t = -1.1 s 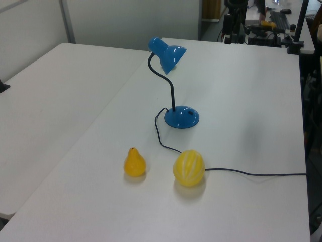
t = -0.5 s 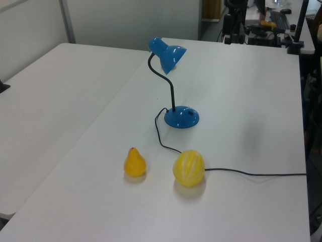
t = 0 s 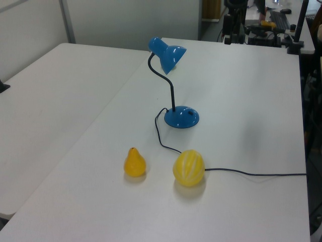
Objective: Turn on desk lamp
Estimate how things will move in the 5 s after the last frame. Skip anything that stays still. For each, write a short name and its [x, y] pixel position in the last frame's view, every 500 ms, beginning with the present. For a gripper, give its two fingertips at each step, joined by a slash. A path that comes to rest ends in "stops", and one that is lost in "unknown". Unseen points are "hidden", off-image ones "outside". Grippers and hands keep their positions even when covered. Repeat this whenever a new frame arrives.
gripper: [236, 34]/[228, 44] [235, 37]/[228, 45] [231, 44]/[231, 44] [228, 57]/[227, 57] [218, 90]/[217, 90] [207, 105]/[206, 105] [196, 107]/[196, 107] [191, 109]/[191, 110] [189, 112]/[189, 112] stops

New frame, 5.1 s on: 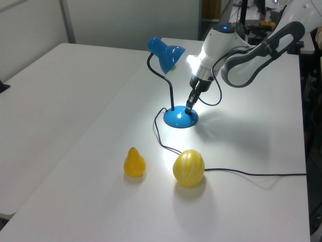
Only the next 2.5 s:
gripper: [188, 112]/[188, 112] [204, 100]/[204, 101] [226, 70]/[226, 70] [229, 51]/[228, 53] [235, 42]/[228, 52] [238, 36]/[230, 47]

